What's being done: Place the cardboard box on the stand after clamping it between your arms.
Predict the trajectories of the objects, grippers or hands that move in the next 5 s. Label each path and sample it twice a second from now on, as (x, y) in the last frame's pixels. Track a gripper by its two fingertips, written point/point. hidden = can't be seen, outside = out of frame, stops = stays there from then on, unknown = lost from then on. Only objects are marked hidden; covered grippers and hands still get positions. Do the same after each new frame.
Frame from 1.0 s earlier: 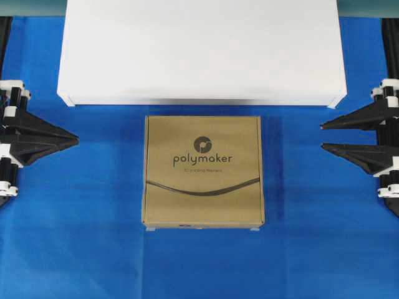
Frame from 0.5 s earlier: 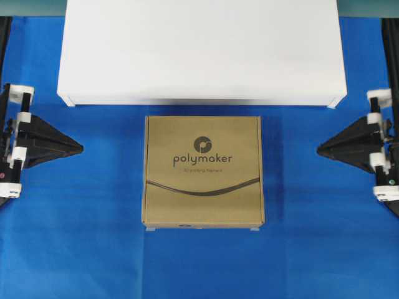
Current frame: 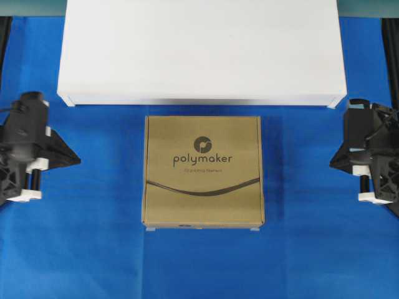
brown cardboard box: (203, 172) (203, 172) (203, 172) (203, 172) (203, 172) (203, 172) (204, 165) (204, 158) (203, 150) (205, 127) (208, 90)
robot's left gripper: (83, 156)/(83, 161) (95, 147)/(91, 183) (122, 150)/(119, 191) (145, 155)/(143, 194) (155, 155)/(153, 195) (158, 155)/(156, 194) (158, 145)/(156, 188) (153, 130)/(151, 178) (153, 130)/(150, 178) (157, 105)/(156, 151) (159, 70)/(160, 114)
robot's right gripper: (326, 165)/(326, 164) (325, 178)/(328, 144) (305, 183)/(310, 145) (273, 186)/(278, 149) (250, 188)/(254, 151) (250, 188)/(254, 151) (254, 186)/(257, 146) (261, 177)/(264, 133) (261, 177)/(264, 133) (263, 153)/(265, 110) (260, 114)/(263, 72)

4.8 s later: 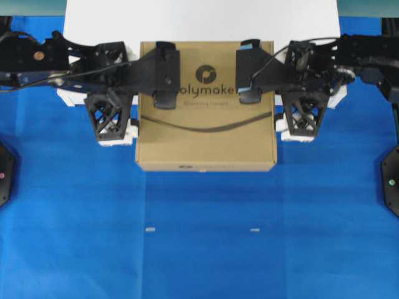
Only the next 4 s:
brown cardboard box: (206, 107) (210, 65) (206, 41) (203, 27) (203, 29) (204, 34) (205, 36) (208, 43) (210, 49)
robot's left gripper: (158, 84)/(159, 129) (166, 39)/(168, 84) (163, 11)/(169, 53) outside/(168, 39) outside/(168, 39) outside/(168, 39) (156, 6)/(167, 45) (150, 12)/(162, 50) (129, 9)/(142, 49)
robot's right gripper: (261, 129)/(264, 87) (262, 93)/(265, 53) (258, 58)/(261, 19) (250, 44)/(254, 5) (250, 45)/(255, 8) (253, 55)/(258, 20) (252, 52)/(259, 18) (262, 52)/(269, 18) (281, 56)/(292, 23)

